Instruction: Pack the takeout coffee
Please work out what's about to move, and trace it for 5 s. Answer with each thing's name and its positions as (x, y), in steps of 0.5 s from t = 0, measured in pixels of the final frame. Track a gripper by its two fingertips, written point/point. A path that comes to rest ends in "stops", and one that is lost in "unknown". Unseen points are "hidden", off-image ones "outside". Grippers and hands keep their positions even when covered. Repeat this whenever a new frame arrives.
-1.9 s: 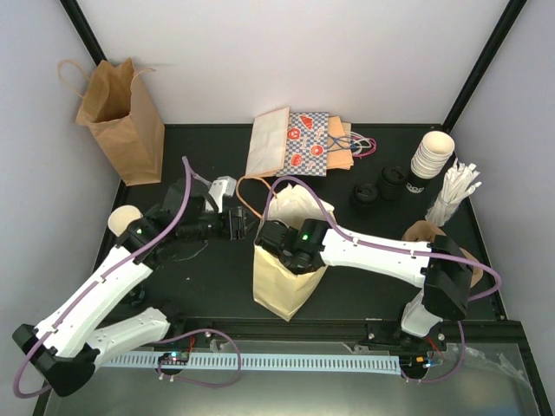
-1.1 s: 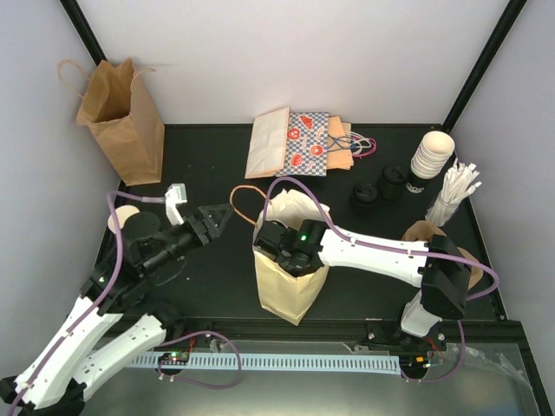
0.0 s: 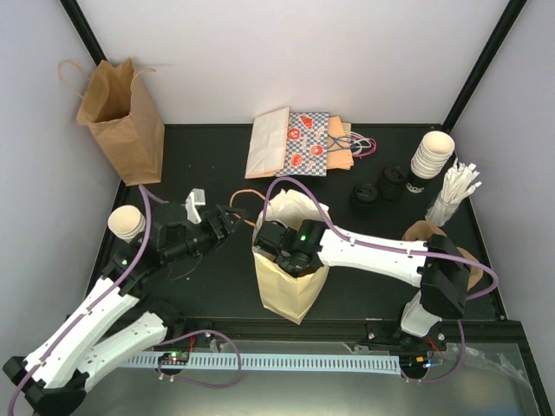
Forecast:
cream paper bag: (290, 256) (291, 256) (292, 256) (297, 257) (302, 258) (304, 263) (300, 272) (304, 269) (293, 263) (277, 250) (269, 238)
brown pulp cup carrier: hidden hidden (295, 268) (301, 268) (308, 267) (311, 271) (307, 277) hidden hidden (274, 257) (265, 237)
robot's left gripper: (233, 227)/(246, 213) (238, 230)/(245, 218) (254, 218)/(254, 217) (251, 221)/(251, 221) (248, 213)/(248, 213) (252, 215)/(252, 215) (258, 219)/(258, 218) (259, 220)/(259, 220) (258, 214)/(259, 214) (257, 206)/(258, 206) (256, 198)/(256, 198)
robot's right gripper: (286, 264)/(307, 240) (286, 264)/(307, 240) (287, 264)/(307, 239) (291, 235)/(318, 213) (289, 219)/(322, 200) (278, 216)/(311, 199) (263, 194)/(296, 176) (266, 167)/(304, 143) (298, 154)/(340, 132) (317, 170)/(356, 155) (311, 226)/(341, 213)

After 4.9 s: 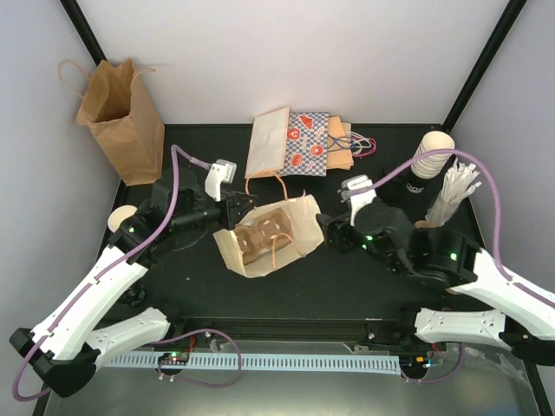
cream paper bag: (269, 236) (270, 244) (270, 253) (268, 255) (260, 248) (251, 231) (241, 212) (231, 194) (225, 189) (219, 184) (219, 184)
brown pulp cup carrier: (265, 237) hidden hidden hidden (256, 247) hidden hidden hidden hidden hidden hidden
robot's left gripper: (256, 199)/(256, 199) (257, 209)/(257, 209) (261, 223)/(262, 224) (257, 253)/(257, 253) (254, 236)/(254, 236) (236, 187)/(236, 187) (221, 154)/(222, 154) (200, 137)/(200, 137) (189, 134)/(189, 134) (182, 142)/(201, 138) (158, 165)/(188, 159)
robot's right gripper: (317, 216)/(348, 203) (309, 245)/(337, 232) (300, 270)/(322, 254) (284, 313)/(300, 289) (293, 292)/(314, 267) (330, 218)/(363, 209) (322, 226)/(354, 217) (320, 228)/(351, 220) stops

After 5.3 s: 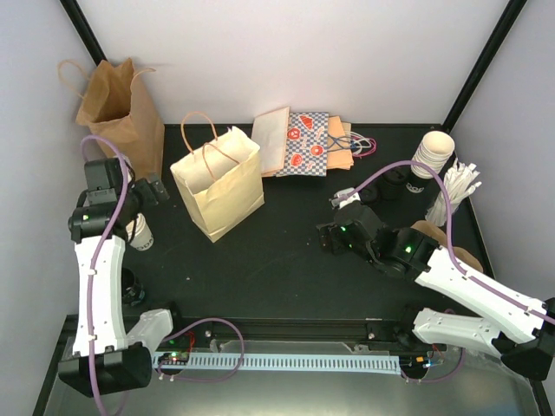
white paper cup: (130, 224) (130, 224) (130, 224) (130, 224) (129, 224) (129, 224) (128, 224) (127, 224) (124, 220) (118, 210) (134, 232)
robot's left gripper: (127, 200)/(160, 184) (115, 218)/(138, 204) (126, 217)/(137, 210) (130, 214)/(135, 210) (128, 211)/(133, 208) (131, 212)/(132, 212) (127, 214)/(128, 214) (123, 210)/(123, 209) (133, 212)/(134, 211) (124, 198)/(125, 198) (131, 218)/(131, 218)

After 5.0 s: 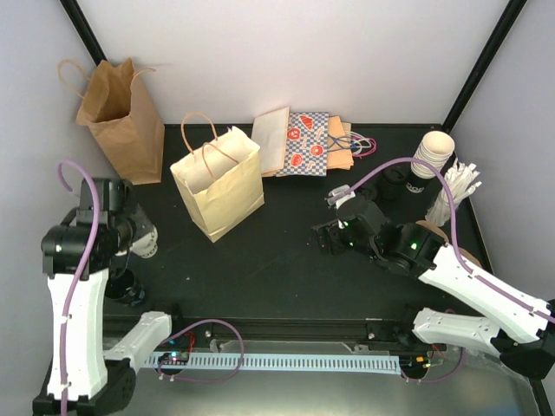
white paper cup: (135, 234) (178, 274) (209, 290) (241, 272) (266, 251) (283, 231) stops
robot's left gripper: (134, 223)/(134, 222) (177, 262)/(177, 261) (211, 277)/(211, 277) (238, 275)/(239, 275) (280, 242)/(281, 242) (293, 230)/(293, 230) (294, 227)/(298, 230) (294, 222)/(308, 234) (258, 219)/(289, 235) (237, 228)/(266, 246) (220, 225)/(249, 245)
robot's right gripper: (312, 230)/(343, 216) (311, 228)/(342, 215) (308, 231)/(338, 220) (338, 221)/(369, 218) (355, 224)/(387, 225) (362, 224)/(394, 228) (363, 224)/(395, 228) (361, 224)/(394, 226) (348, 218)/(384, 217) (350, 203)/(383, 206) (350, 189)/(379, 193)

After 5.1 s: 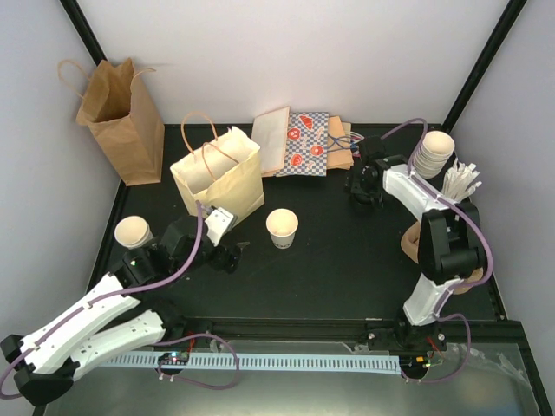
black cup lid: (365, 192) (365, 192) (365, 192) (365, 192) (365, 191) (365, 191) (362, 194) (357, 197) (345, 202) (324, 219) (309, 221)
robot's left gripper: (219, 224)/(248, 245) (220, 224)/(248, 246) (220, 224)/(248, 246) (220, 224)/(248, 246) (220, 224)/(248, 246) (220, 224)/(248, 246) (220, 224)/(248, 246) (220, 224)/(249, 246) (222, 225)/(250, 247) (221, 228)/(251, 237) (229, 228)/(253, 226)
robot's right gripper: (350, 188)/(378, 193) (353, 186)/(379, 190) (355, 189)/(380, 193) (356, 189)/(378, 193) (356, 186)/(378, 190) (356, 190)/(378, 193) (347, 194)/(369, 195) (350, 191)/(372, 191) (335, 201)/(357, 198) (316, 223)/(337, 213) (297, 242)/(315, 227)

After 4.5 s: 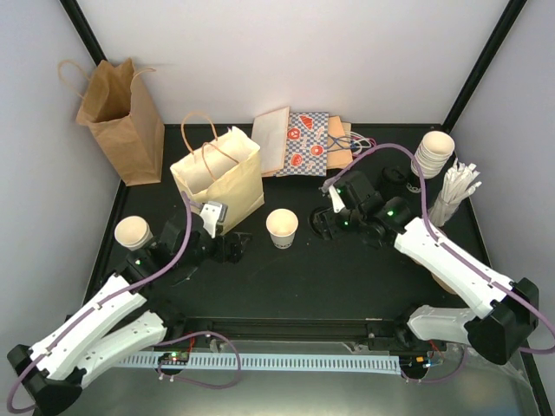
black cup lid: (323, 220) (308, 221) (293, 222) (283, 223) (281, 221) (281, 220) (283, 221) stops
robot's left gripper: (222, 228)/(251, 236) (230, 228)/(253, 226) (237, 227)/(259, 224) (240, 226)/(259, 222) (243, 227)/(260, 224) (243, 227)/(260, 223) (243, 226)/(260, 223) (245, 226)/(262, 223) (247, 226)/(263, 223) stops
robot's right gripper: (315, 224)/(336, 214) (297, 242)/(314, 227) (282, 228)/(300, 213) (275, 226)/(292, 210) (273, 224)/(289, 208) (272, 219)/(289, 203) (275, 222)/(292, 205) (276, 224)/(292, 207) (275, 227)/(291, 210) stops

